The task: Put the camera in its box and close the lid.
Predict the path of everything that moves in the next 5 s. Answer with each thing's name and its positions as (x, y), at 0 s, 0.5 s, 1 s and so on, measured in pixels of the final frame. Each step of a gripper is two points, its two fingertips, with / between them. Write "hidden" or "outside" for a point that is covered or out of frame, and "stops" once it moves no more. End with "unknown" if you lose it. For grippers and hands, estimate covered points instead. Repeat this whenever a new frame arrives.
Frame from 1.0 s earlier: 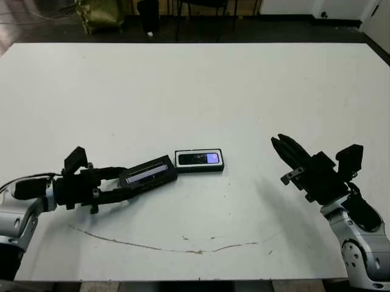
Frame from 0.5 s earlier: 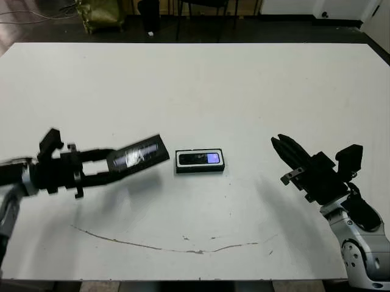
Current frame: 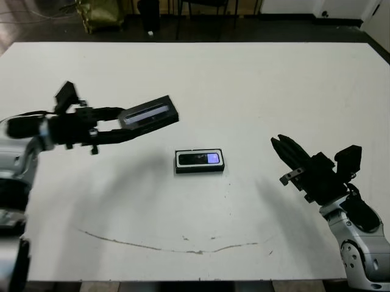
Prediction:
black box lid: (148, 116) (167, 129) (180, 142) (188, 153) (193, 155) (196, 155) (200, 156) (203, 158) (204, 160) (202, 160) (199, 160)
left gripper: (130, 111)/(141, 132) (150, 123)/(159, 143) (164, 134)/(171, 154) (172, 145)/(179, 164) (177, 147)/(185, 166) (179, 148)/(186, 167) (183, 149)/(189, 170) (185, 149)/(191, 172) (186, 149)/(191, 172) (190, 149)/(190, 177) (190, 145)/(184, 185)

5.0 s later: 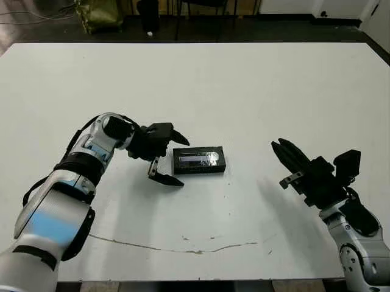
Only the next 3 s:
left gripper: (190, 145)/(184, 185) (151, 137)/(149, 178) (137, 87)/(156, 117) (181, 117)/(190, 127) (195, 130)/(200, 131) (188, 131)/(193, 133) (182, 132)/(186, 134)

